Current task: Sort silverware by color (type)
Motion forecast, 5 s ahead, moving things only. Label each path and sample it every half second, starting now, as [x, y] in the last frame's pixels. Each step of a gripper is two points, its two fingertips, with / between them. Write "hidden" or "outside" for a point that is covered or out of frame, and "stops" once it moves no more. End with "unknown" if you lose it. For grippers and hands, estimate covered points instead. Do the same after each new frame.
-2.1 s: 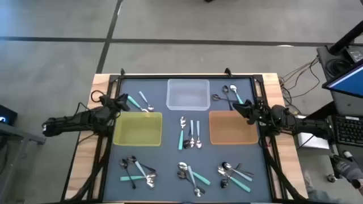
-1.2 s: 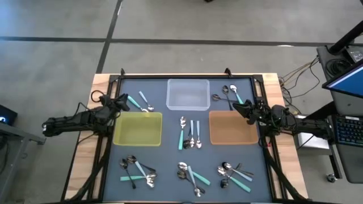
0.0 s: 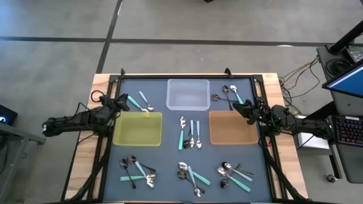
robot's right gripper: [230, 107]/[230, 106] [230, 107]/[230, 106] [230, 107]/[230, 105] [231, 103]/[232, 102] [233, 99]/[234, 99] [232, 100]/[232, 100] [236, 100]/[238, 99] [243, 102]/[246, 102] [240, 99]/[245, 99] [238, 98]/[242, 98] [239, 100]/[241, 100]

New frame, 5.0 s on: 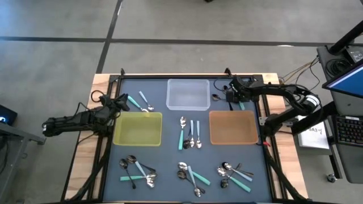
green-handled spoon: [238, 98] [233, 104] [228, 111] [225, 118] [227, 127] [229, 135] stops
robot's right gripper: [239, 100]/[241, 100] [239, 95]/[240, 95] [228, 95]/[228, 95] [229, 121]/[229, 120] [231, 128]/[231, 126] [221, 116]/[224, 113] [219, 100]/[222, 97] stops

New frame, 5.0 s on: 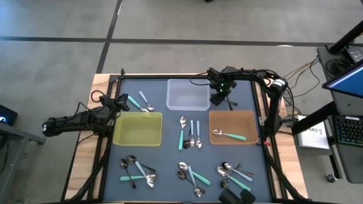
black spoon: [223, 100] [224, 100] [224, 99] [225, 99] [195, 86] [193, 88] [189, 90] [187, 92] stops
black spoon: [227, 96] [227, 96] [227, 96] [227, 97] [227, 97] [227, 97] [227, 97] [227, 97] [227, 97] [222, 91] [199, 79]
robot's right gripper: [222, 99]/[224, 97] [223, 100]/[226, 97] [225, 100]/[225, 100] [223, 92]/[223, 92] [200, 87]/[200, 87] [194, 87]/[195, 85] [222, 91]/[225, 89] [228, 96]/[231, 95] [226, 98]/[228, 97] [222, 86]/[222, 86] [196, 80]/[196, 80]

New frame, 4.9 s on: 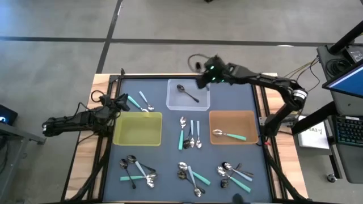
green-handled spoon: [229, 135] [229, 135] [229, 135] [229, 135] [229, 135] [229, 135] [229, 135] hidden hidden hidden [221, 130]
black spoon: [202, 75] [185, 95] [182, 99] stops
orange plastic tray: [233, 127] [233, 127] [233, 127] [233, 127] [233, 127] [233, 127] [233, 127] [226, 121] [221, 118] [220, 118] [221, 121]
robot's right gripper: [201, 76]/[201, 76] [188, 89]/[189, 89] [182, 99]/[185, 98] [180, 124]/[182, 123] [188, 132]/[190, 132] [193, 132]/[195, 132] [191, 135]/[193, 134] [192, 140]/[194, 140] [191, 138]/[194, 137] [192, 138]/[192, 137] [191, 133]/[191, 133]

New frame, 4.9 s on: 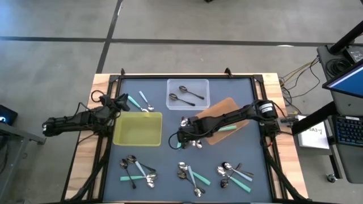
blue-handled spoon: [191, 133] [188, 122] [186, 115] [185, 114] [177, 114] [169, 113] [163, 112] [161, 111] [160, 112] [159, 113] [157, 115]
robot's left gripper: [126, 94]/[128, 94] [126, 94]/[128, 94] [126, 94]/[128, 94] [128, 96]/[130, 95] [143, 112]/[142, 113] [146, 112]/[146, 113] [150, 109]/[149, 110] [152, 105]/[151, 107] [156, 103]/[155, 105] stops
robot's right gripper: [191, 135]/[191, 135] [188, 121]/[188, 121] [186, 117]/[186, 117] [186, 117]/[186, 117] [178, 119]/[178, 119] [172, 117]/[172, 117] [164, 116]/[164, 116] [163, 114]/[163, 114] [162, 116]/[162, 116] stops

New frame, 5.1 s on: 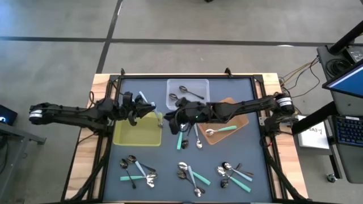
green-handled spoon: [221, 130] [221, 130] [221, 130] [221, 130] [221, 130] [222, 132] [223, 136] stops
blue-handled spoon: [157, 115] [140, 123] [144, 125] [147, 125] stops
orange plastic tray: [221, 121] [221, 121] [221, 121] [221, 121] [222, 121] [224, 123] [227, 127] [229, 129] stops
robot's left gripper: [156, 107]/[156, 107] [143, 117]/[143, 118] [138, 117]/[139, 120] [139, 115]/[141, 119] [142, 111]/[144, 115] [143, 110]/[146, 114] [145, 109]/[148, 113] [146, 110]/[148, 113] [158, 119]/[160, 122] [169, 123]/[171, 125] [173, 128]/[176, 131]
robot's right gripper: [166, 116]/[167, 114] [207, 110]/[209, 108] [220, 111]/[221, 109] [228, 112]/[229, 110] [244, 121]/[245, 119] [248, 131]/[250, 130] [250, 141]/[252, 139] [254, 146]/[256, 145] [240, 133]/[242, 132] [236, 132]/[238, 131] [236, 132]/[238, 131]

